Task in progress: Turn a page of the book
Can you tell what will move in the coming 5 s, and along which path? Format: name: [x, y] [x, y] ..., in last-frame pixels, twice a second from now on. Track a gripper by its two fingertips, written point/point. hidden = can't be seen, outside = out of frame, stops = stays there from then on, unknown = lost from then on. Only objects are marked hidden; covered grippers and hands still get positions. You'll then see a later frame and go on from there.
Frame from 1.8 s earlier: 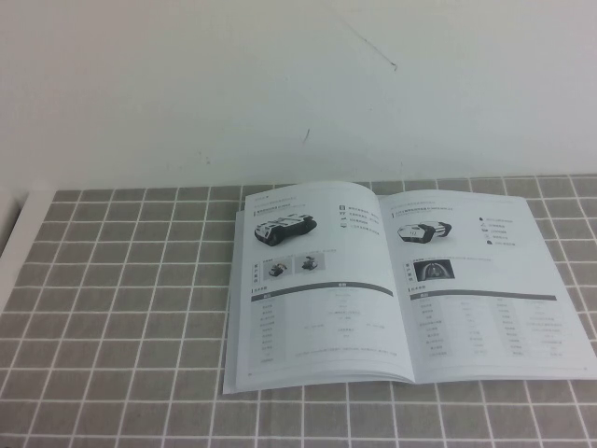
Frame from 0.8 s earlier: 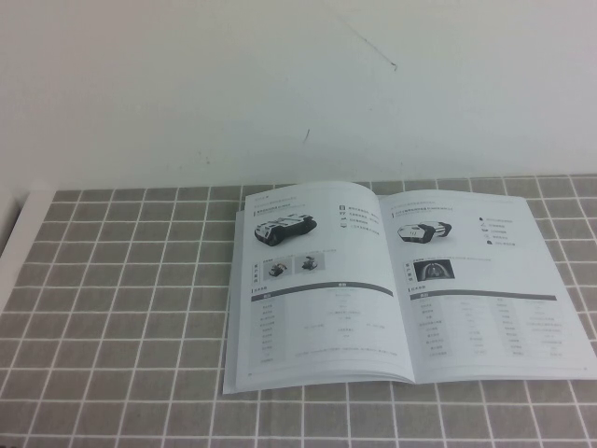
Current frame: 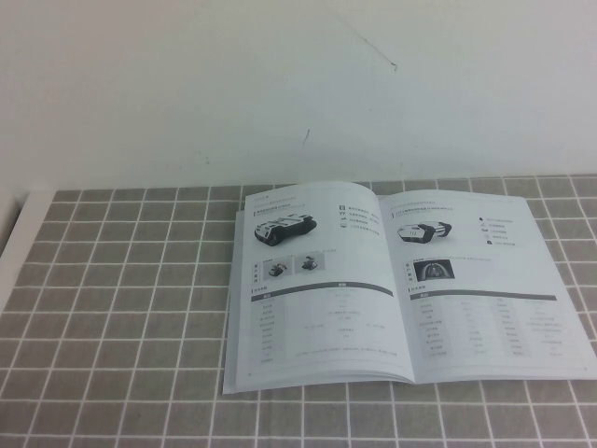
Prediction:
robot's left gripper: outside outside outside outside [118, 195]/[118, 195] [225, 218]/[225, 218] [268, 222]/[268, 222] [300, 284]/[300, 284] [303, 300]/[303, 300] stops
robot's right gripper: outside outside outside outside outside outside outside [584, 239]/outside [558, 283]/[587, 286] [540, 286]/[569, 289] [542, 289]/[572, 291]

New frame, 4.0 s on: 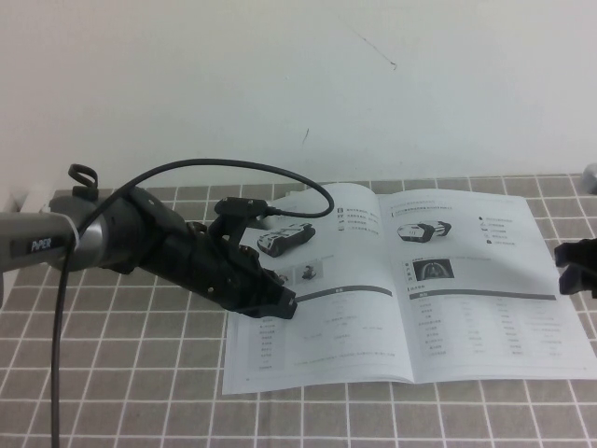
open printed booklet: [403, 287] [403, 287] [403, 286] [403, 286] [405, 272] [404, 266] [403, 271] [401, 276] [402, 280] [403, 285] [407, 288]
robot's left gripper: [303, 300]/[303, 300] [304, 300]/[304, 300] [304, 300]/[304, 300] [305, 298]/[305, 298] [306, 297]/[306, 297] [306, 297]/[306, 297] [306, 298]/[306, 298] [310, 292]/[310, 292] [323, 138]/[323, 138] [310, 138]/[310, 138] [311, 265]/[311, 265]
robot's right gripper: [562, 280]/[591, 284] [539, 286]/[568, 290] [543, 288]/[572, 289] [535, 292]/[564, 292] [502, 235]/[527, 237] [450, 187]/[465, 190] [390, 195]/[401, 193] [365, 210]/[373, 204] [355, 247]/[369, 241] [357, 294]/[373, 289] [393, 295]/[406, 291]

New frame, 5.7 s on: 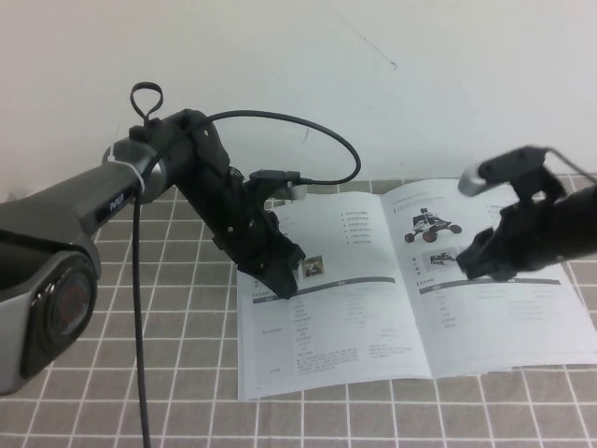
robot's left gripper: [304, 278]/[304, 278] [252, 115]/[252, 115] [174, 90]/[174, 90] [46, 276]/[46, 276] [34, 282]/[34, 282] [50, 299]/[50, 299] [44, 303]/[44, 303] outside outside outside outside
robot's right gripper: [458, 262]/[471, 255] outside outside outside outside outside outside outside stops

